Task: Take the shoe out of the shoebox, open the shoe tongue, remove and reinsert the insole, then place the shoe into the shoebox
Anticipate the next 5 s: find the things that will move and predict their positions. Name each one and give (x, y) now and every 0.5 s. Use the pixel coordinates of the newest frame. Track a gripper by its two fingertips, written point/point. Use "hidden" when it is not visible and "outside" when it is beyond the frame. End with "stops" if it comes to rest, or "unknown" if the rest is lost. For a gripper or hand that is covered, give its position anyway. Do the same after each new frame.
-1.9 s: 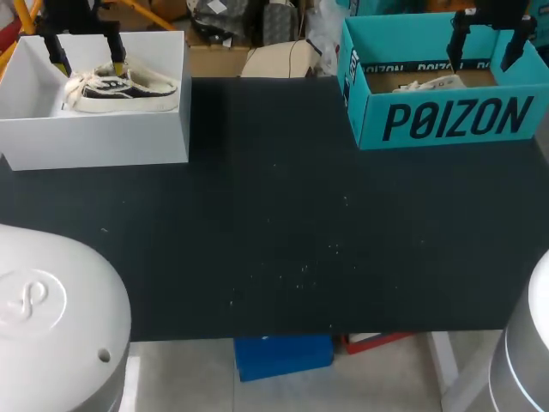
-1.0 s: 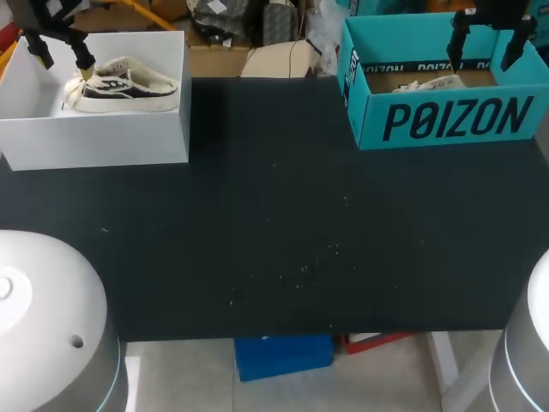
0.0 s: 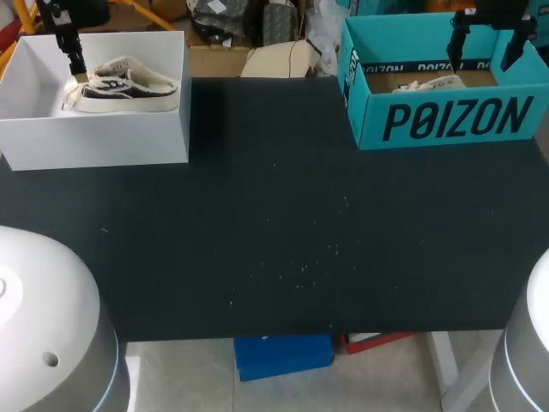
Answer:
black and white canvas sneaker: (123, 89) (123, 89) (122, 89) (119, 87) (116, 86) (102, 54) (156, 42) (228, 89) (259, 140) (268, 167) (271, 186)
robot's left gripper: (81, 69)/(83, 82) (101, 69)/(101, 86) (121, 87)/(120, 98) (127, 102)/(126, 109) (120, 95)/(120, 96) (107, 60)/(107, 61) (155, 36)/(155, 37) (245, 96)/(245, 96) (272, 146)/(272, 147) (279, 175)/(279, 176) (279, 196)/(279, 198)

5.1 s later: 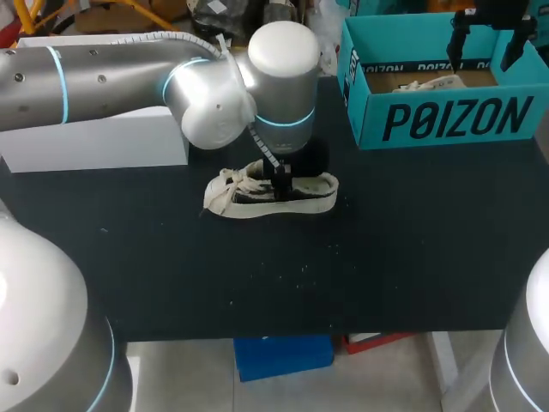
robot's left gripper: (281, 194)/(281, 201) (282, 163)/(284, 189) (241, 149)/(239, 180) (229, 151)/(227, 182) (226, 145)/(229, 180) (222, 148)/(226, 185) stops
robot's right gripper: (455, 71)/(499, 70) (455, 71)/(499, 70) (455, 71)/(499, 70) (455, 71)/(499, 70) (455, 71)/(499, 70) (436, 76)/(478, 71) (425, 97)/(456, 76) (416, 104)/(442, 78) (419, 122)/(429, 81) (425, 128)/(427, 84) (415, 135)/(418, 92)

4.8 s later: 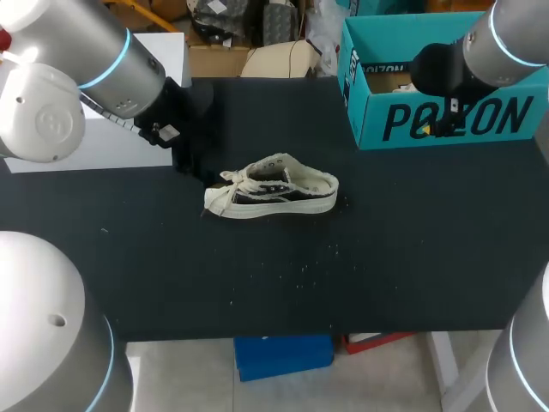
robot's left gripper: (222, 148)/(226, 184) (222, 148)/(226, 184) (222, 148)/(226, 184) (222, 148)/(226, 185) (222, 148)/(226, 185) (222, 148)/(226, 185) (222, 148)/(226, 185) (222, 148)/(226, 185) (219, 147)/(228, 181) (226, 154)/(249, 183) (229, 154)/(264, 171)
robot's right gripper: (426, 129)/(429, 85) (395, 154)/(393, 111) (382, 161)/(375, 118) (353, 176)/(351, 139) (332, 188)/(330, 154) (322, 196)/(321, 165) (317, 203)/(317, 173) (313, 209)/(312, 179) (312, 208)/(310, 183) stops

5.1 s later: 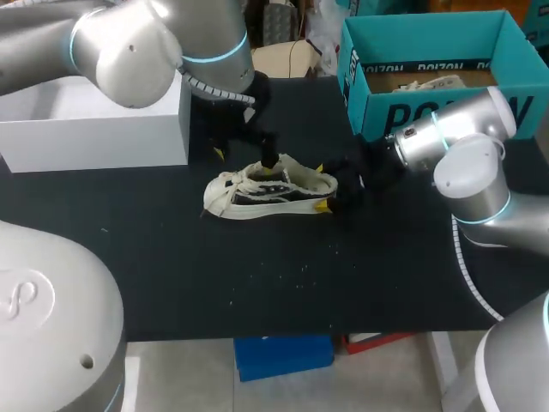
robot's left gripper: (228, 155)/(266, 170) (239, 161)/(284, 165) (252, 169)/(293, 173) (249, 173)/(288, 185) (260, 173)/(279, 182) (277, 177)/(278, 178) (255, 168)/(256, 169) (217, 180)/(225, 182) (189, 185)/(226, 191) (218, 159)/(251, 163) (263, 152)/(264, 152)

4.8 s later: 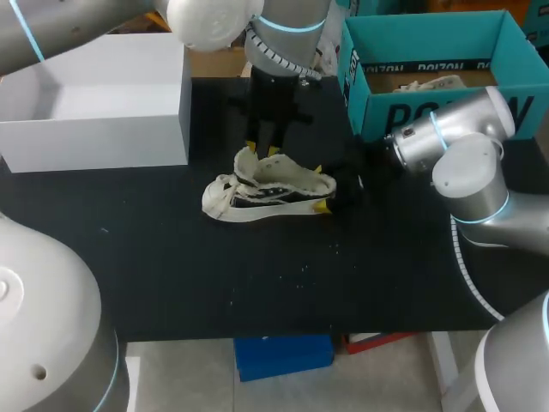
robot's left gripper: (250, 148)/(270, 153) (266, 152)/(266, 152) (270, 148)/(270, 148) (265, 155)/(265, 155) (270, 162)/(270, 162) (272, 174)/(272, 174) (281, 190)/(281, 190) (286, 197)/(286, 197) (286, 194)/(286, 194) (286, 204)/(286, 204) (288, 207)/(288, 207)

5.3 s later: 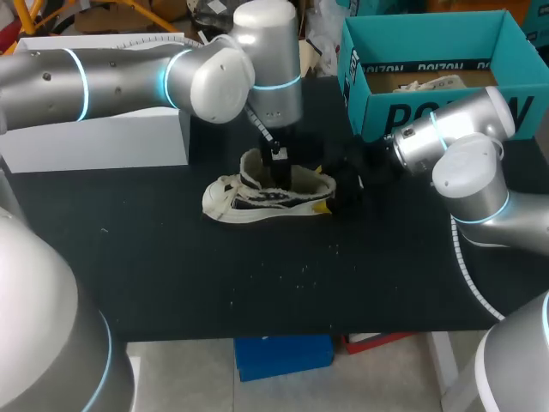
robot's left gripper: (287, 204)/(287, 210) (283, 200)/(286, 211) (278, 200)/(280, 211) (274, 200)/(275, 210) (276, 207)/(276, 209) (279, 212)/(279, 214) (276, 205)/(276, 207) (274, 201)/(274, 202) (287, 194)/(286, 209) (292, 191)/(291, 210) (305, 188)/(305, 204)

